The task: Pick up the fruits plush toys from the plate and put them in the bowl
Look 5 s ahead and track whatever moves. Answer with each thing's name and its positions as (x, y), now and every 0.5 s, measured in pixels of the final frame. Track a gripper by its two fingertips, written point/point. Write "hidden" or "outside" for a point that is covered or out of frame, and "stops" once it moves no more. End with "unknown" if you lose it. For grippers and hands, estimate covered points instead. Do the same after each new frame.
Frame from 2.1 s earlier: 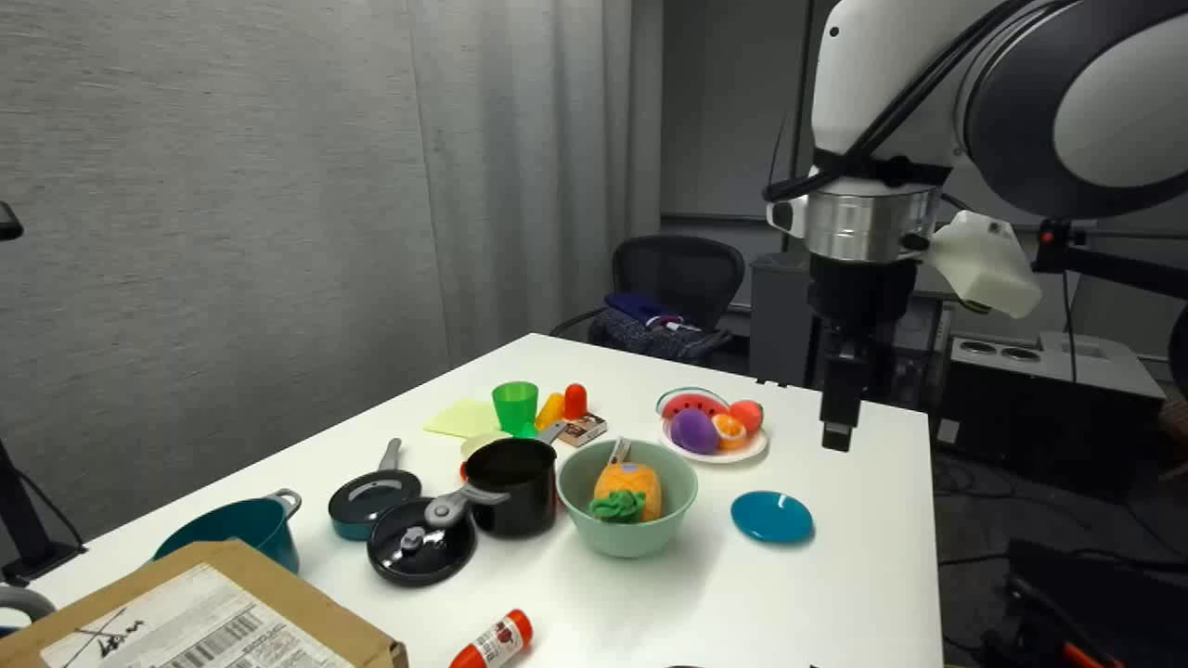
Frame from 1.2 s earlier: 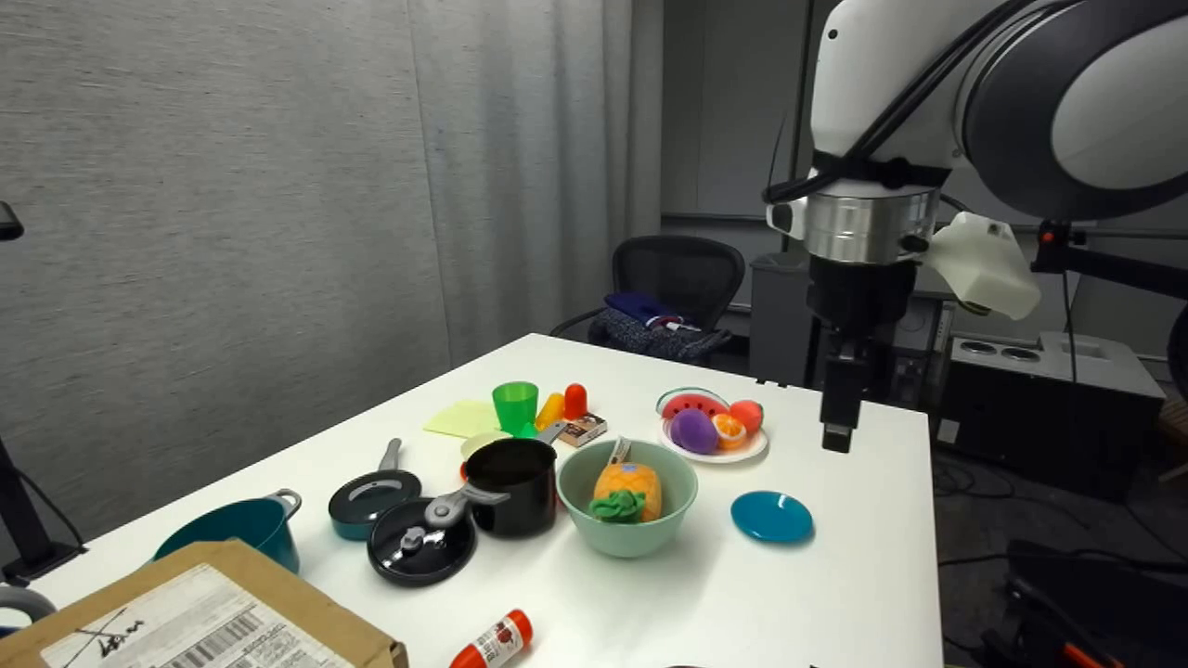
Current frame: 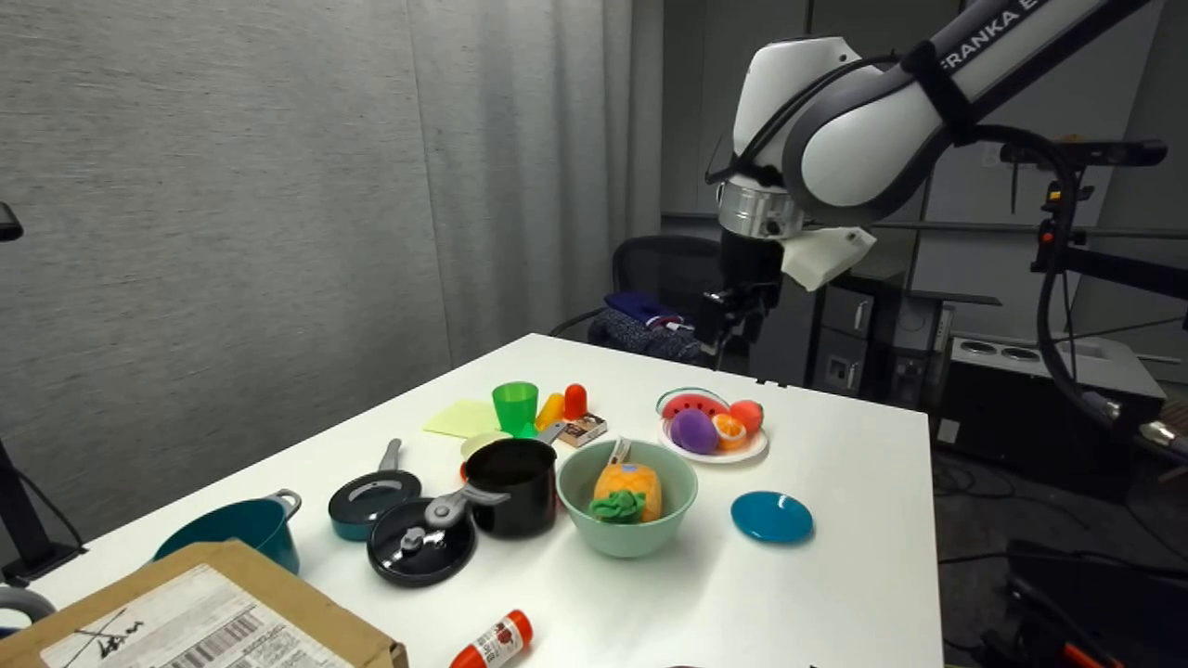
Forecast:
purple plush fruit: (694, 432) (694, 432) (694, 432) (694, 432) (694, 432) (689, 427) (681, 420) (640, 410) (590, 416) (606, 473) (599, 479)
gripper: (748, 340)/(712, 366) (748, 341)/(712, 367) (740, 385)/(699, 408) (705, 387)/(659, 407) (715, 393)/(667, 413) (726, 416)/(677, 435) (708, 422)/(684, 431) (646, 396)/(637, 399) (594, 412)/(585, 414) (617, 474)/(608, 478) (617, 464)/(589, 475)

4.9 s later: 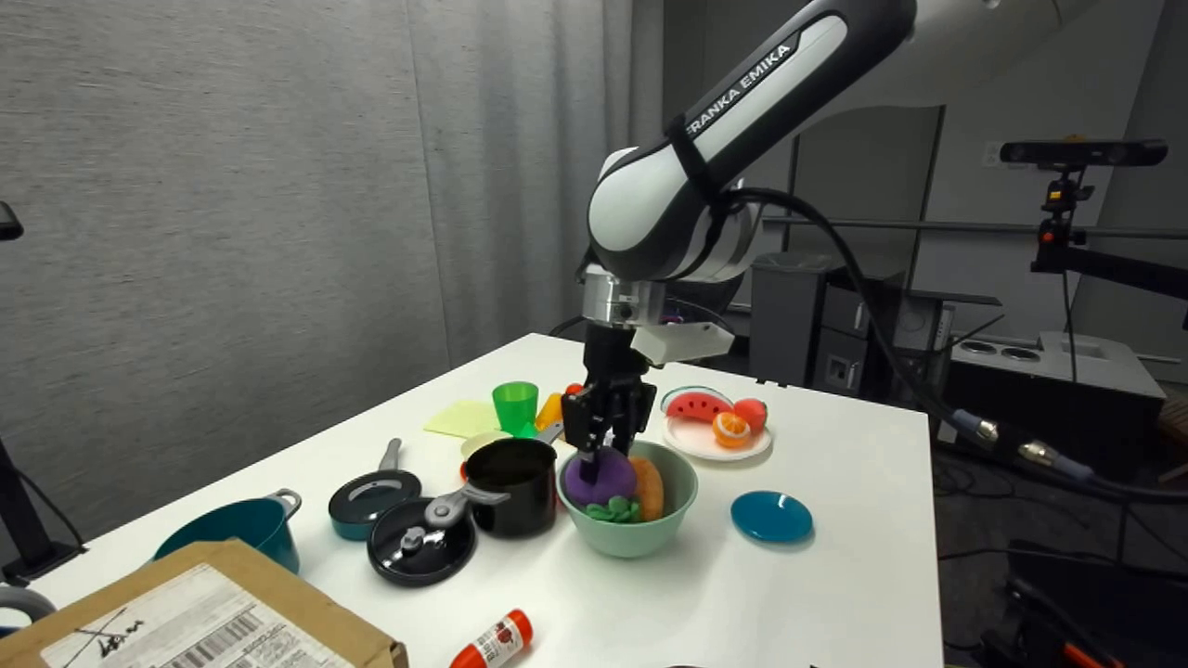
purple plush fruit: (600, 479) (596, 479) (593, 479) (592, 479) (592, 479) (592, 479) (592, 479) (593, 480) (612, 498) (634, 499) (639, 489)
watermelon slice plush: (696, 405) (696, 405) (696, 405) (696, 405) (696, 405) (700, 410) (664, 394) (620, 413) (611, 451) (635, 453) (642, 446)
orange plush fruit: (731, 430) (731, 430) (731, 430) (731, 430) (731, 430) (728, 430) (704, 430) stops
pineapple plush: (631, 492) (631, 492) (631, 492) (631, 492) (631, 492) (631, 492) (631, 492) (631, 493) (639, 507) (659, 502) (670, 490)
gripper: (618, 470)/(593, 480) (641, 377)/(599, 394) (702, 324)/(659, 337) (733, 356)/(693, 375) (726, 374)/(690, 395) (712, 407)/(687, 425) (683, 391)/(677, 395) (613, 409)/(609, 412) (612, 465)/(608, 469) (654, 454)/(649, 460) (662, 411)/(642, 434)

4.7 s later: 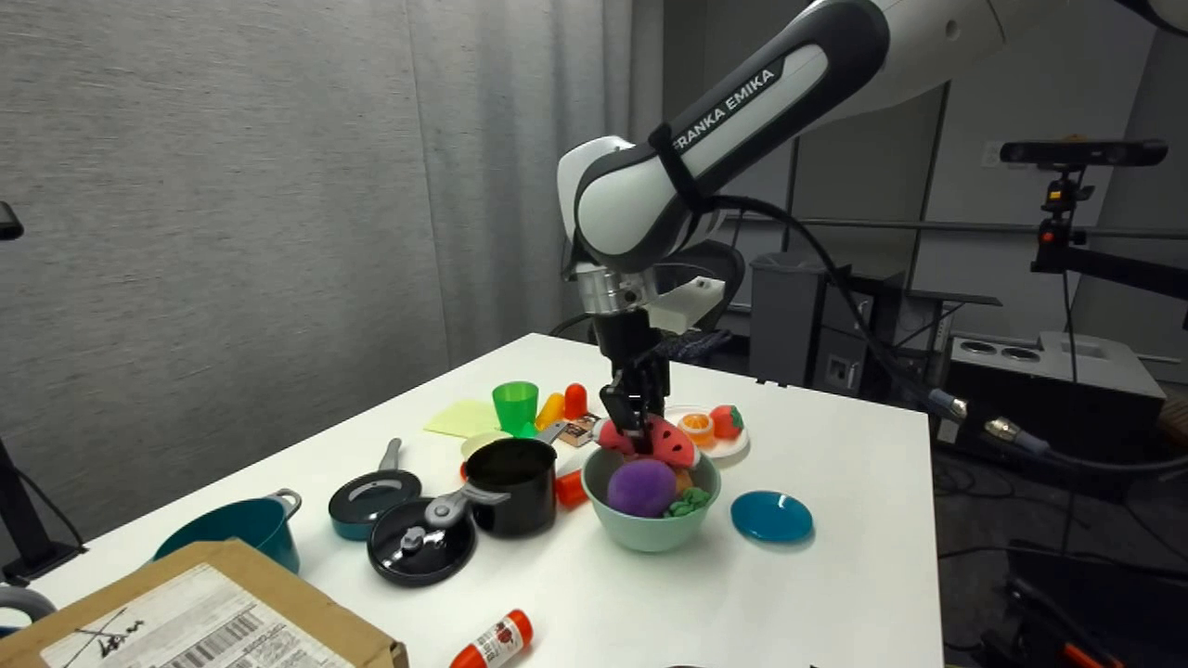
gripper: (660, 435)/(647, 451) (669, 387)/(643, 415) (686, 349)/(657, 375) (722, 367)/(691, 393) (739, 406)/(705, 427) (738, 414)/(702, 430) (689, 436)/(649, 454) (697, 393)/(660, 411) (705, 374)/(670, 395) (704, 375)/(669, 396) (703, 406)/(668, 430)

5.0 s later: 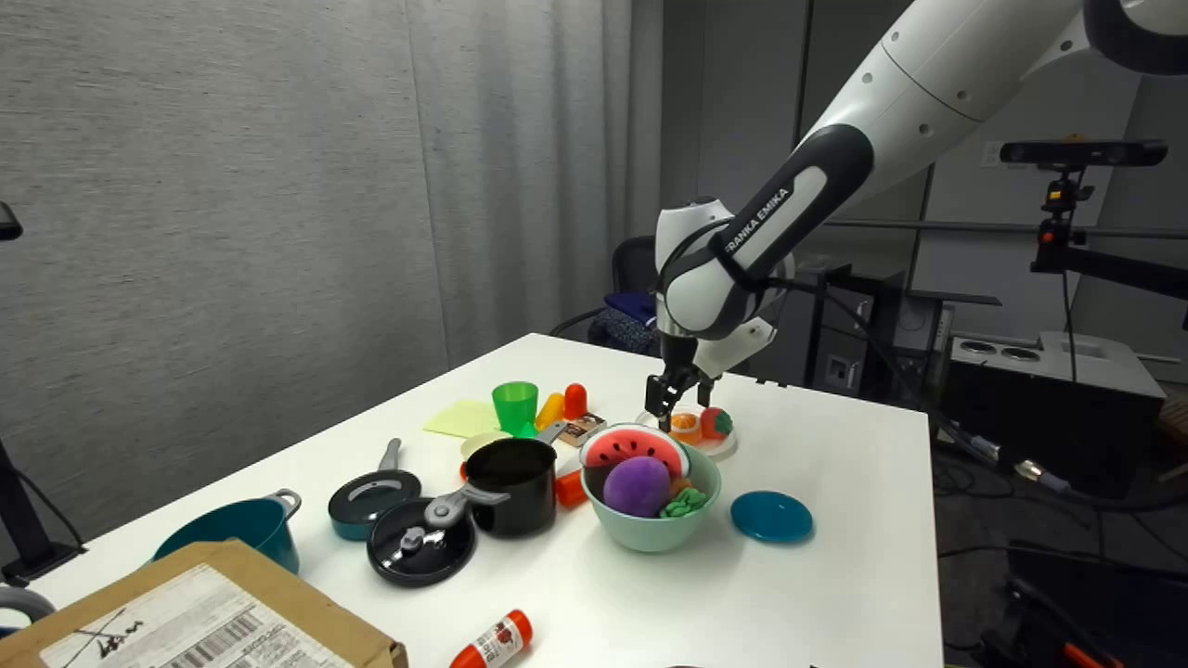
purple plush fruit: (637, 488) (637, 488) (637, 488) (637, 488) (637, 488) (637, 488) (637, 489) (644, 499) (650, 509) stops
orange plush fruit: (683, 429) (685, 429) (685, 426) (673, 410) (660, 393) (657, 396) (662, 418) (657, 420) (653, 422) (659, 428) (668, 434)
pineapple plush: (670, 490) (670, 490) (670, 490) (670, 490) (670, 490) (670, 490) (671, 491) (676, 500) (682, 508) stops
gripper: (703, 406)/(668, 430) (698, 412)/(662, 436) (699, 415)/(670, 438) (684, 422)/(674, 431) (662, 398)/(656, 403) (651, 388)/(645, 392) (657, 434)/(651, 436) (657, 451)/(651, 453) (647, 436)/(641, 438) (648, 425)/(642, 427) (659, 436)/(653, 438)

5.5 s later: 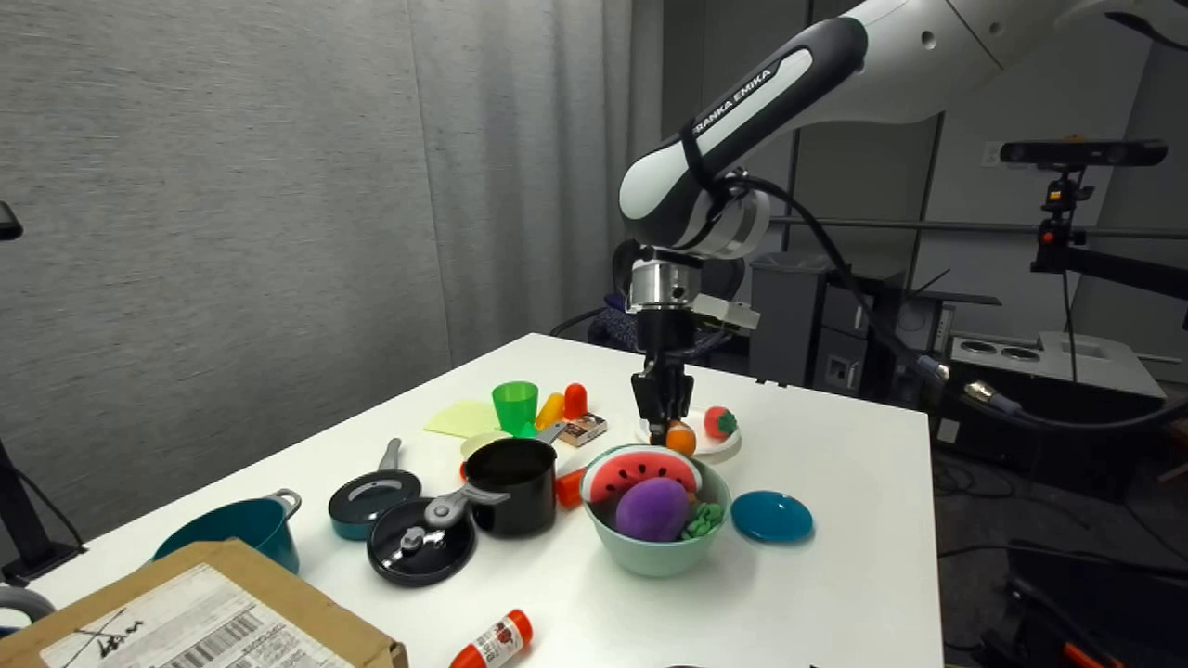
orange plush fruit: (678, 440) (693, 463) (707, 471) stops
strawberry plush: (720, 423) (720, 423) (720, 423) (720, 423) (720, 423) (720, 423) (720, 423) (711, 421) (676, 407) (662, 381) (671, 401)
gripper: (671, 453)/(664, 455) (680, 452)/(657, 460) (675, 427)/(647, 436) (663, 375)/(634, 390) (686, 350)/(652, 372) (729, 382)/(694, 407) (734, 409)/(702, 427) (722, 416)/(711, 422) (677, 408)/(672, 410) (660, 372)/(656, 373) (674, 403)/(670, 404)

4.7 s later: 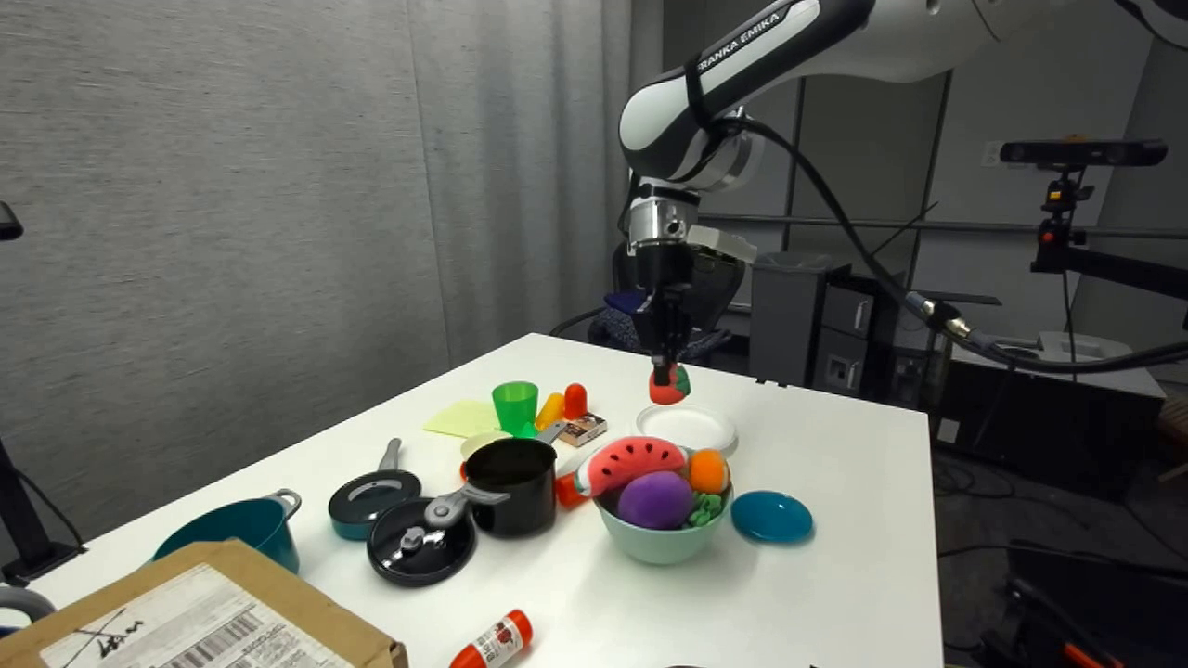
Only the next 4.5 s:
purple plush fruit: (655, 501) (655, 501) (655, 501) (664, 474) (674, 465) (685, 475) (696, 484) stops
orange plush fruit: (707, 471) (707, 471) (707, 471) (699, 452) (696, 444) (700, 448) stops
strawberry plush: (668, 384) (673, 415) (680, 427) (668, 438) (665, 441) (672, 436) (678, 431) (676, 431) (667, 436) (663, 438)
pineapple plush: (687, 499) (687, 499) (687, 499) (690, 477) (696, 468) (704, 473) (712, 479) stops
gripper: (671, 385)/(667, 386) (675, 417)/(671, 417) (682, 428)/(679, 429) (670, 443)/(667, 443) (652, 442)/(649, 444) (668, 415)/(666, 417) (684, 423)/(682, 426) (684, 419)/(676, 431) (689, 414)/(677, 430) (658, 374)/(641, 393)

